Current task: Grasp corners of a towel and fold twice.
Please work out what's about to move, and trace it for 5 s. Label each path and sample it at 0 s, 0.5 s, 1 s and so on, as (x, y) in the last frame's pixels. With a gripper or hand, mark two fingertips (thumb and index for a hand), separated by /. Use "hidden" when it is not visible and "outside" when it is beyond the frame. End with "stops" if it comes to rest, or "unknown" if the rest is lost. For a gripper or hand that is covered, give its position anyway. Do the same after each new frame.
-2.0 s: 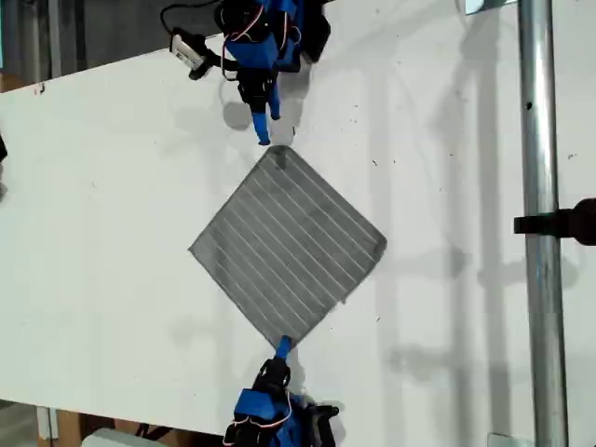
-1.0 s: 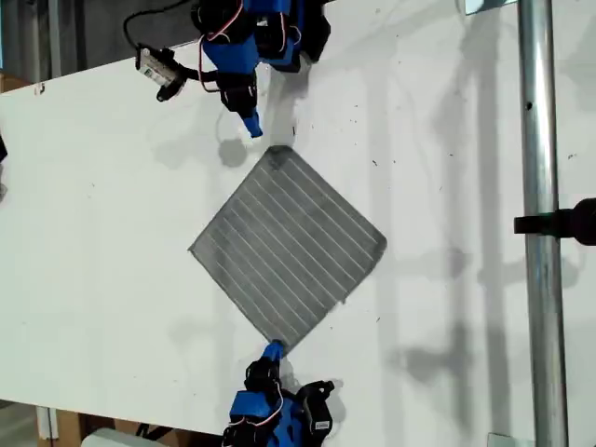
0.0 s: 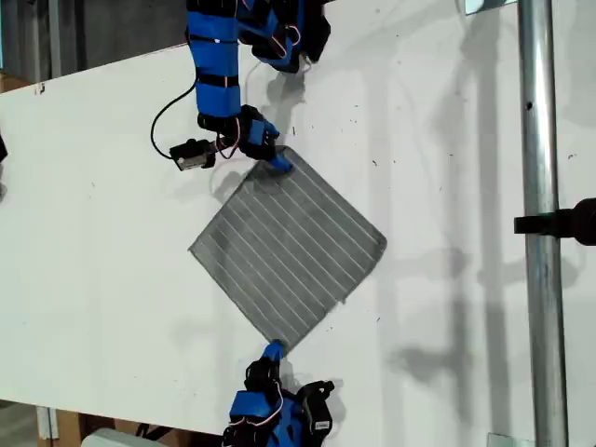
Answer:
gray striped towel: (287, 246) (286, 246) (284, 247) (284, 247) (284, 248) (286, 251) (287, 251) (288, 250) (289, 255) (290, 264) (292, 273)
robot's left gripper: (278, 337)/(278, 337) (278, 337)/(278, 337) (280, 331)/(280, 331) (297, 316)/(297, 316) (327, 290)/(327, 291) (332, 282)/(332, 282) (356, 256)/(347, 267) (368, 249)/(358, 262) (358, 279)/(357, 280) (353, 307)/(353, 308) (357, 307)/(356, 308)
robot's right gripper: (276, 141)/(268, 116) (273, 155)/(272, 150) (274, 158)/(274, 157) (274, 158)/(273, 157) (275, 167)/(275, 167) (293, 178)/(293, 178) (287, 175)/(287, 174) (284, 173)/(284, 173) (278, 166)/(278, 165) (275, 166)/(275, 166) (291, 180)/(291, 180)

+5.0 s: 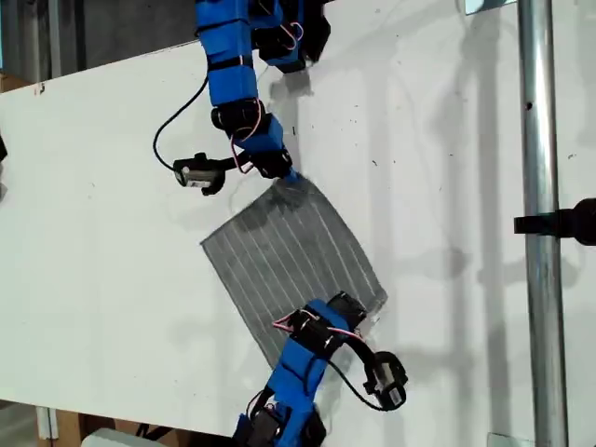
gray striped towel: (292, 273) (294, 271) (297, 270) (297, 271) (297, 270) (293, 274) (304, 284) (301, 282) (304, 282) stops
robot's left gripper: (357, 307)/(356, 308) (330, 327)/(315, 343) (362, 314)/(341, 330) (381, 298)/(363, 317) (373, 292)/(358, 313) (378, 308)/(377, 309) (380, 321)/(380, 322) (351, 316)/(350, 316) (398, 319)/(376, 330) (353, 327)/(330, 348) (350, 329)/(328, 350)
robot's right gripper: (291, 180)/(291, 180) (293, 191)/(293, 190) (282, 181)/(282, 181) (286, 186)/(286, 186) (288, 187)/(288, 186) (288, 184)/(288, 184) (300, 184)/(300, 184) (278, 201)/(277, 199) (280, 190)/(273, 171) (291, 195)/(283, 174) (298, 196)/(292, 173)

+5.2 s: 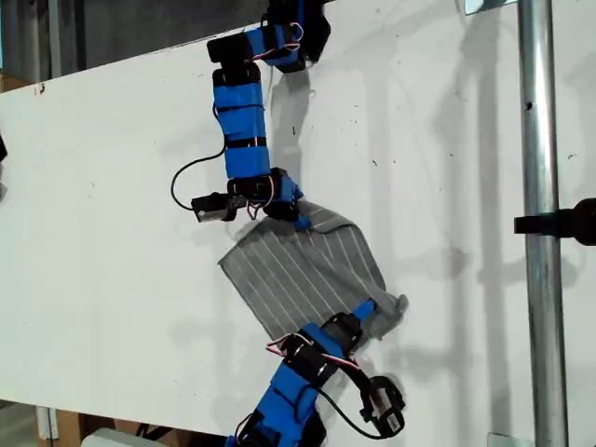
gray striped towel: (307, 282) (310, 282) (313, 267) (313, 262) (311, 263) (309, 264) (309, 265) (308, 268) (295, 276) (281, 283) (280, 283)
robot's left gripper: (350, 329)/(328, 350) (350, 330)/(327, 351) (350, 331)/(327, 352) (386, 320)/(357, 337) (374, 293)/(354, 315) (395, 279)/(376, 295) (378, 290)/(376, 292) (384, 300)/(383, 301) (333, 317)/(332, 318) (306, 333)/(305, 335) (318, 326)/(310, 346)
robot's right gripper: (299, 201)/(295, 179) (310, 218)/(307, 203) (311, 193)/(311, 192) (300, 203)/(300, 202) (300, 206)/(299, 205) (300, 207)/(299, 207) (300, 207)/(299, 206) (312, 202)/(312, 201) (257, 225)/(257, 224) (228, 247)/(228, 246) (204, 219)/(206, 196)

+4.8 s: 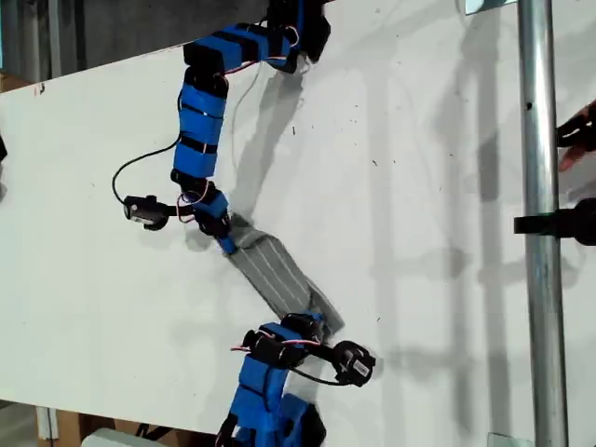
gray striped towel: (280, 283) (280, 282) (280, 282) (279, 281) (276, 277) (274, 275) (284, 280) (281, 245) (275, 230) (280, 265) (281, 265)
human hand: (562, 169)/(555, 135) (591, 115)/(553, 104) outside outside outside (557, 162)/(556, 143) outside outside outside outside outside
robot's left gripper: (314, 329)/(311, 340) (310, 332)/(301, 358) (290, 343)/(283, 362) (289, 354)/(289, 361) (289, 355)/(289, 361) (289, 355)/(289, 361) (288, 356)/(288, 361) (288, 357)/(288, 362) (288, 357)/(288, 362) (288, 356)/(289, 361) (289, 354)/(289, 357)
robot's right gripper: (222, 236)/(222, 224) (190, 192)/(194, 165) (216, 200)/(211, 168) (244, 228)/(234, 200) (229, 212)/(217, 183) (205, 218)/(193, 192) (249, 229)/(230, 209) (264, 198)/(263, 197) (268, 194)/(268, 194) (277, 248)/(272, 235) (223, 243)/(222, 235)

